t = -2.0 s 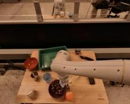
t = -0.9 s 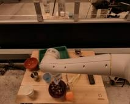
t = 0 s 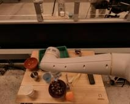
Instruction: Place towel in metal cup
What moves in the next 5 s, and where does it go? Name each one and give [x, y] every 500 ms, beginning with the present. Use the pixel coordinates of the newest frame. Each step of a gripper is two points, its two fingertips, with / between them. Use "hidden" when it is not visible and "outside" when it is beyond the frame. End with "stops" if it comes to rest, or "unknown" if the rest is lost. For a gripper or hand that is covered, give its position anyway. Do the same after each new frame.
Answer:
small light blue towel: [56, 77] [57, 77] [57, 77] [57, 77] [58, 77] [58, 77] [57, 77] [56, 78] [55, 78] [54, 78] [53, 78]
robot's right gripper: [57, 73]/[56, 72] [58, 72]/[57, 71] [58, 72]/[58, 71] [59, 71]/[58, 71] [59, 71]/[59, 70] [59, 71]/[59, 70] [58, 72]/[57, 72] [57, 73]/[56, 72] [56, 73]/[55, 72] [55, 73]/[54, 72] [54, 73]/[54, 72]

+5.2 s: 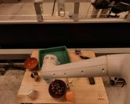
small light blue towel: [53, 78] [52, 77] hidden hidden [50, 79] [49, 79] [48, 78] [47, 77] [46, 76] [45, 75] [44, 74]
robot's right gripper: [54, 73]/[54, 72] [54, 73]/[53, 72] [53, 73]/[53, 72] [52, 73]/[52, 72] [51, 73]/[51, 72] [50, 74]/[49, 72] [49, 74]/[48, 73] [47, 73]/[47, 72] [47, 70]/[46, 70] [46, 69]/[46, 68] [46, 68]/[46, 67]

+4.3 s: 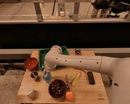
small light blue towel: [46, 75] [45, 74] [44, 74] [43, 73] [42, 73] [41, 72] [40, 71] [39, 71] stops
robot's right gripper: [47, 69]/[46, 69] [47, 68]/[46, 67] [46, 67]/[46, 66] [47, 66]/[47, 66] [45, 67]/[44, 66] [43, 67]/[42, 66] [41, 67]/[41, 66] [40, 67]/[39, 67] [39, 67]/[39, 67] [39, 68]/[38, 66] [39, 68]/[37, 66]

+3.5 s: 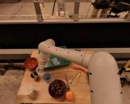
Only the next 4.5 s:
robot's right gripper: [40, 67]/[39, 67] [39, 67]/[39, 67] [39, 68]/[38, 66] [39, 68]/[37, 66] [39, 69]/[36, 65] [38, 69]/[35, 65] [38, 69]/[34, 64] [38, 69]/[34, 64] [38, 70]/[32, 63] [39, 70]/[31, 62]

